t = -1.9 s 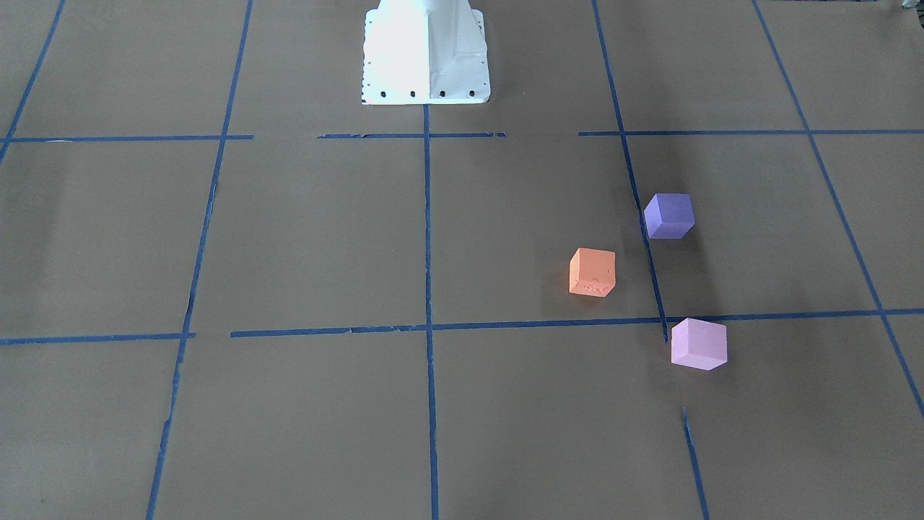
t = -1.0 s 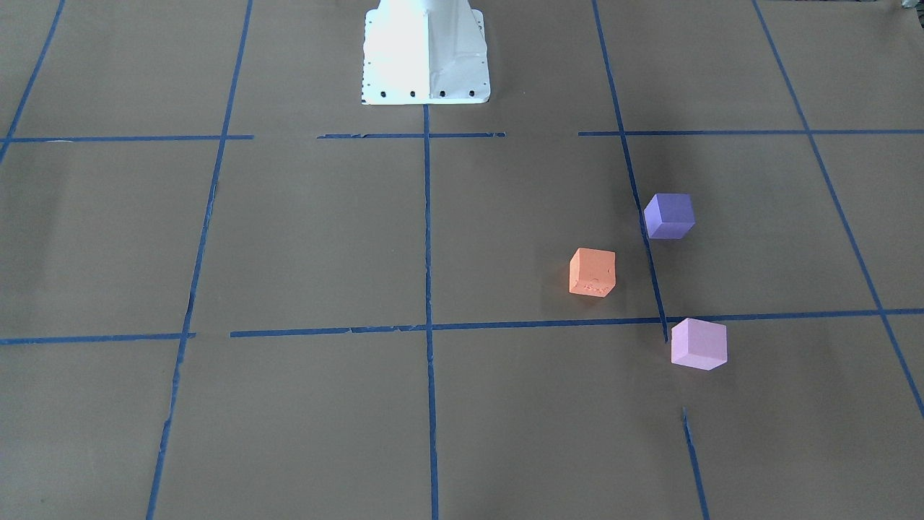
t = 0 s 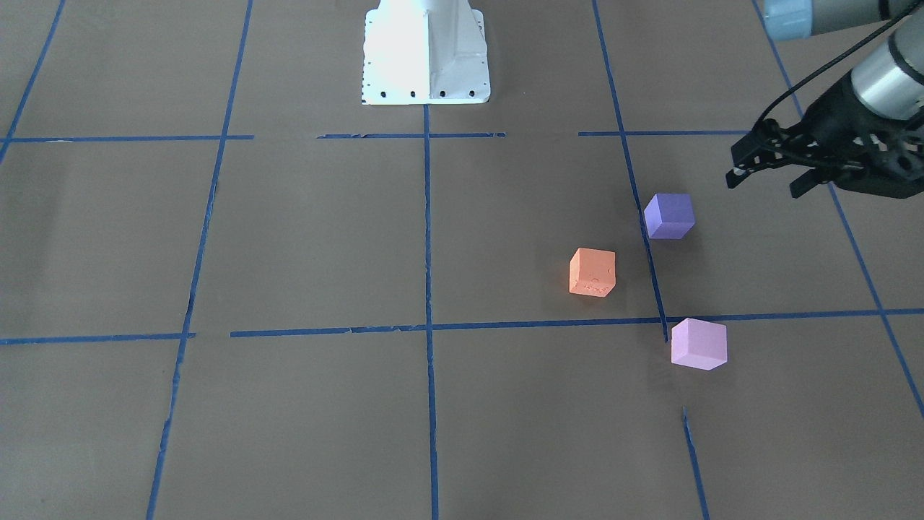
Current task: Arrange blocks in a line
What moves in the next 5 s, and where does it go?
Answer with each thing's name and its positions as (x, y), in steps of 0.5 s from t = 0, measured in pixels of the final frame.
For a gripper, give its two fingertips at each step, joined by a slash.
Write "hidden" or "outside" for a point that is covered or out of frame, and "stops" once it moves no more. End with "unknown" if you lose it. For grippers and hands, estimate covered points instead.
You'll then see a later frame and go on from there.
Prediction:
robot's left gripper: (791, 192)/(733, 183) (678, 218)/(623, 211) (648, 238)/(595, 230) (626, 252)/(575, 244) (631, 268)/(580, 260) (630, 272)/(579, 265) (623, 277)/(574, 271) (607, 268)/(558, 262) (608, 269)/(560, 264) (613, 274)/(564, 269) (607, 277)/(565, 273)

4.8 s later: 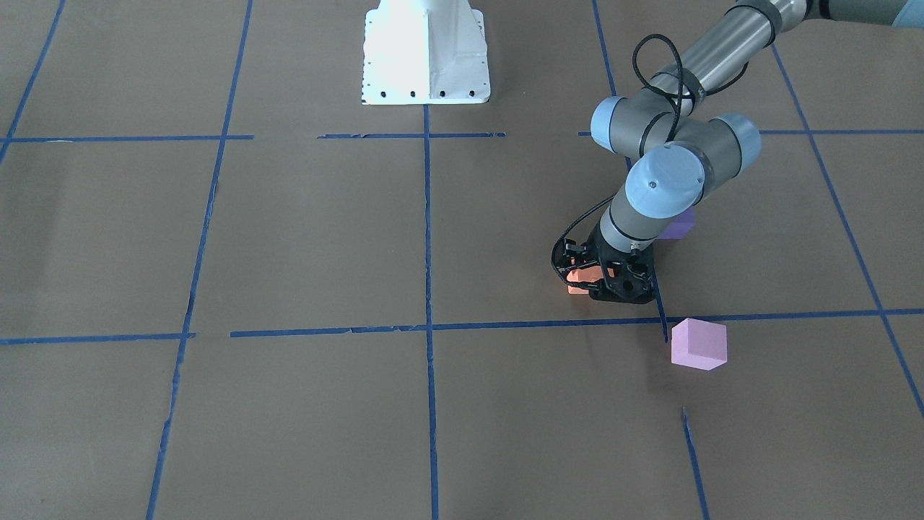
orange block: (591, 272) (630, 256) (668, 241) (696, 233) (713, 232) (711, 239) (696, 253) (694, 260) (693, 265) (692, 271) (689, 272)
robot's left gripper: (611, 276)/(563, 271) (610, 280)/(580, 277) (662, 254)/(628, 252) (738, 226)/(700, 224) (741, 222)/(707, 220) (723, 248)/(692, 246) (706, 259)/(677, 258) (703, 268)/(674, 266) (702, 274)/(674, 272) (702, 277)/(674, 275) (712, 277)/(668, 273)

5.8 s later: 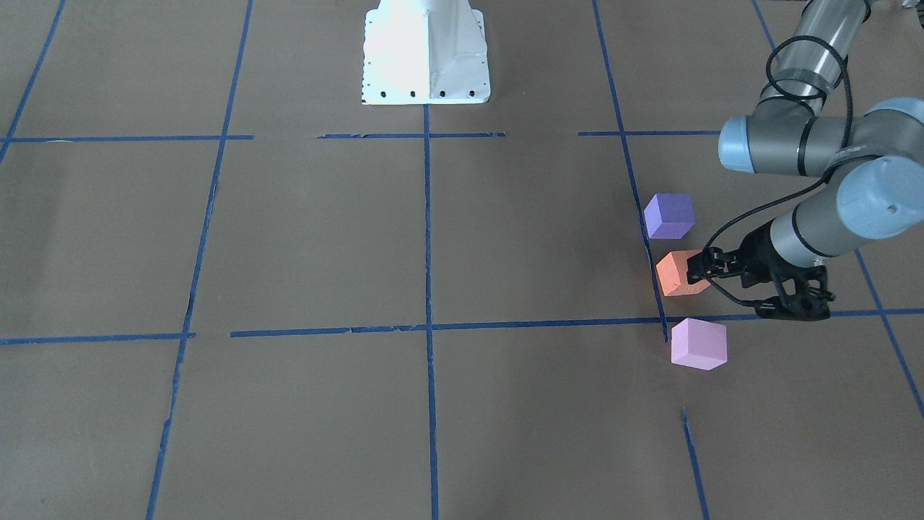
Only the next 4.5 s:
robot's left gripper: (760, 280)/(708, 276) (901, 257)/(838, 249) outside outside outside outside outside stops

